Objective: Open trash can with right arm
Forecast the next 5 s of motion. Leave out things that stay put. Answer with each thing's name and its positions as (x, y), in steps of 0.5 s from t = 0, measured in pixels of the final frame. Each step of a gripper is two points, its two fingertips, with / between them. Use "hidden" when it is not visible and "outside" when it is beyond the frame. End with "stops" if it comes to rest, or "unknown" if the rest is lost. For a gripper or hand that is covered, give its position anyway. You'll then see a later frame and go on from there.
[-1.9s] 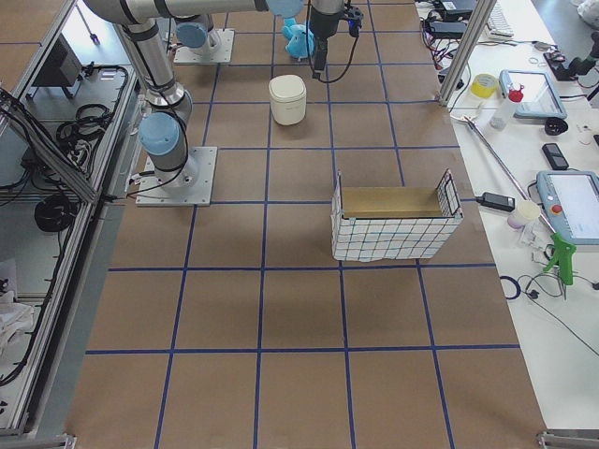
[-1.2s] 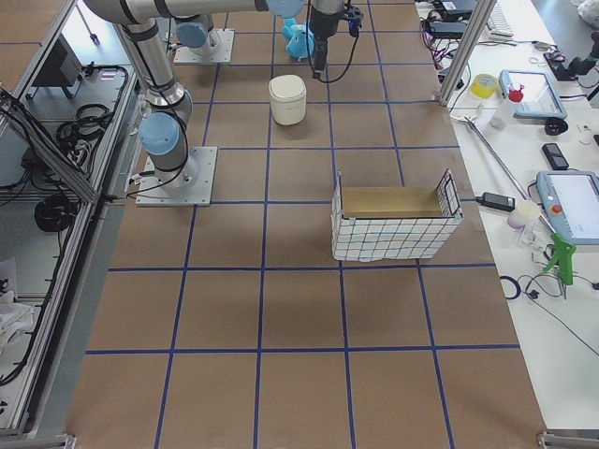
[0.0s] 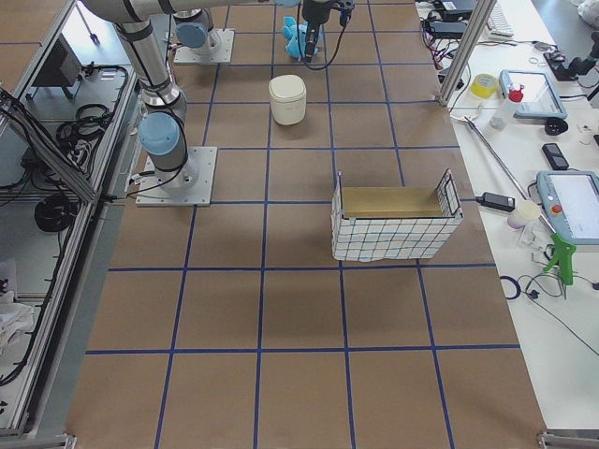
black robot gripper: (308, 63)/(308, 61) (302, 55)/(302, 53) (298, 54)/(298, 53) (296, 65)/(296, 63) (292, 75)/(292, 73) (289, 83)/(289, 81) (286, 81)/(286, 80) (285, 85)/(285, 83) (285, 88)/(285, 86) stops

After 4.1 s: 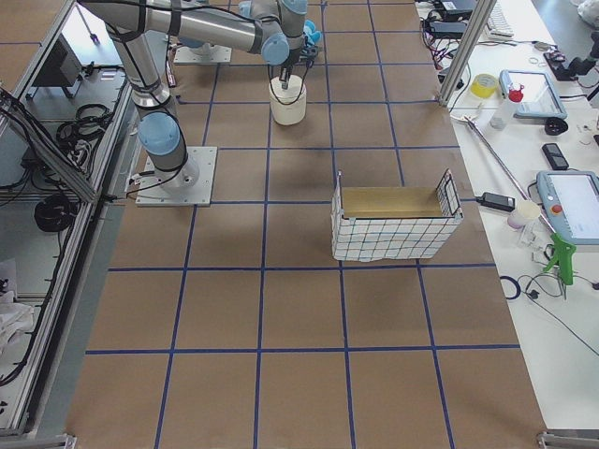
cream trash can lid: (287, 86) (288, 87) (288, 87) (287, 86) (285, 83) (284, 79) (283, 75) stops
black robot gripper: (285, 89)/(285, 87) (285, 91)/(285, 89) (285, 92)/(285, 90) (288, 88)/(288, 86) (292, 80)/(292, 78) (301, 74)/(301, 72) (310, 67)/(310, 65) (318, 62)/(318, 60) (325, 67)/(325, 65) (332, 71)/(332, 69) (331, 74)/(331, 72)

